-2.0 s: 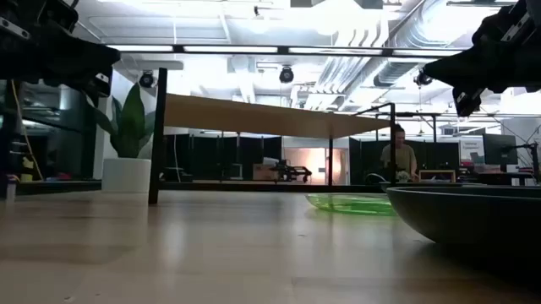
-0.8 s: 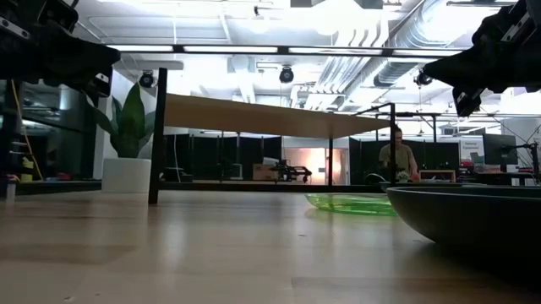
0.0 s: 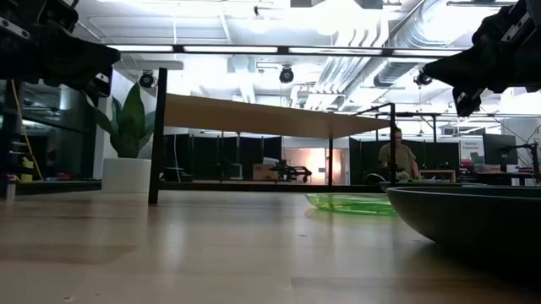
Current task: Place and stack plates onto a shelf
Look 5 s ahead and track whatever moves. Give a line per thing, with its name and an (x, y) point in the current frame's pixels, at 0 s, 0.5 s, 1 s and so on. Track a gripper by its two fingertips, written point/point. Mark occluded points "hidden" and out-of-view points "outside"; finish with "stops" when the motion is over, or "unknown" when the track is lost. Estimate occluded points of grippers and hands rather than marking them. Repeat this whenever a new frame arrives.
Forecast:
robot's right gripper: (425, 71)/(425, 71) (425, 71)/(425, 71) (425, 71)/(425, 71) (425, 71)/(425, 71) (425, 71)/(425, 71) (425, 71)/(425, 71) (425, 71)/(425, 71) (425, 71)/(425, 71) (421, 56)/(421, 56) (414, 37)/(414, 37) (423, 61)/(423, 61)

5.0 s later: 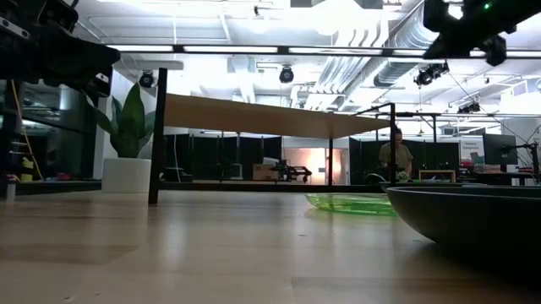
dark plate: (428, 190) (428, 190) (428, 190) (428, 190) (427, 190) (418, 188) (417, 185) (418, 184) (419, 186) stops
robot's right gripper: (423, 61)/(423, 61) (445, 135)/(445, 135) (470, 160)/(477, 160) (469, 184)/(488, 187) (466, 189)/(480, 193) (469, 181)/(469, 181) (465, 184)/(467, 185) (465, 183)/(480, 187) (462, 179)/(477, 183) (473, 174)/(489, 176) (466, 186)/(482, 190)

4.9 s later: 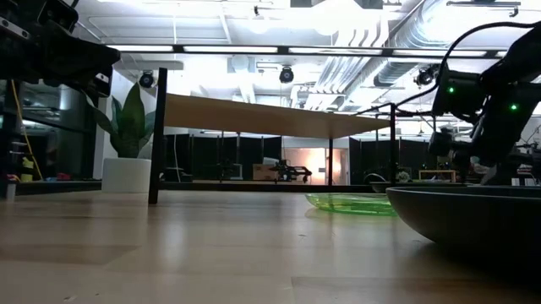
dark plate: (420, 189) (420, 189) (420, 189) (416, 169) (388, 105) (351, 77) (322, 98) (323, 102) (321, 104) stops
robot's right gripper: (464, 184)/(480, 188) (463, 191)/(478, 195) (471, 186)/(471, 186) (464, 157)/(464, 157) (454, 77)/(454, 77) (375, 75)/(375, 75) (356, 90)/(356, 90) (359, 94)/(359, 94) (357, 101)/(362, 102) (319, 72)/(324, 77) (259, 59)/(259, 59)

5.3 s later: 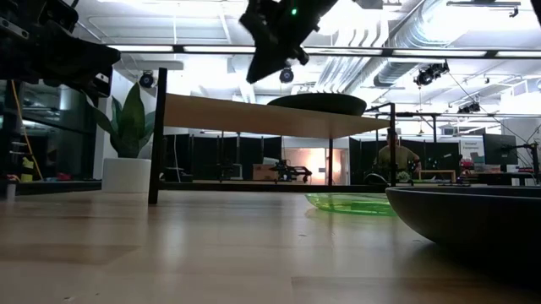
translucent green plate: (362, 203) (362, 203) (362, 203) (362, 203) (362, 203) (362, 203) (362, 203) (362, 203) (359, 203) (346, 204) (332, 205)
robot's right gripper: (248, 82)/(248, 82) (261, 101)/(261, 101) (265, 104)/(265, 104) (283, 61)/(283, 61) (400, 51)/(400, 51) (424, 124)/(424, 124) (409, 169)/(418, 177) (404, 187)/(420, 197) (400, 199)/(413, 207) (382, 189)/(383, 189) (370, 181)/(370, 181)

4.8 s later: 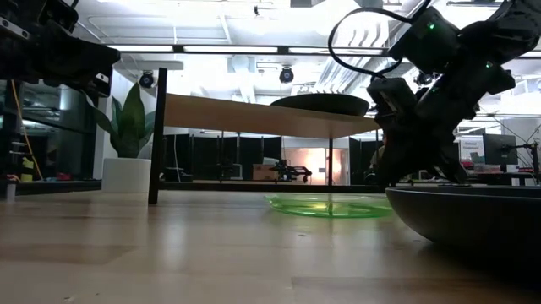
translucent green plate: (332, 205) (332, 205) (332, 205) (330, 205) (326, 199) (318, 184) (284, 129) (249, 74) (230, 74) (225, 90) (224, 91)
robot's right gripper: (376, 184)/(376, 184) (361, 168)/(368, 175) (362, 196)/(377, 208) (369, 200)/(380, 212) (383, 214)/(384, 215) (354, 176)/(354, 176) (280, 66)/(280, 66) (257, 22)/(257, 22) (255, 66)/(255, 66) (242, 80)/(242, 80) (234, 52)/(234, 52)

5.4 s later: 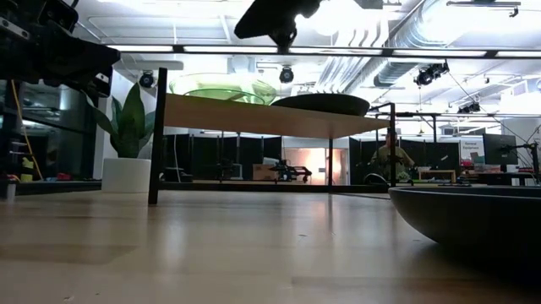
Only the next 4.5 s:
robot's right gripper: (241, 33)/(241, 33) (239, 78)/(239, 78) (237, 84)/(237, 84) (233, 88)/(233, 88) (232, 88)/(232, 88) (243, 79)/(243, 79) (279, 84)/(279, 84) (335, 53)/(335, 53) (345, 51)/(345, 51) (414, 88)/(414, 89)

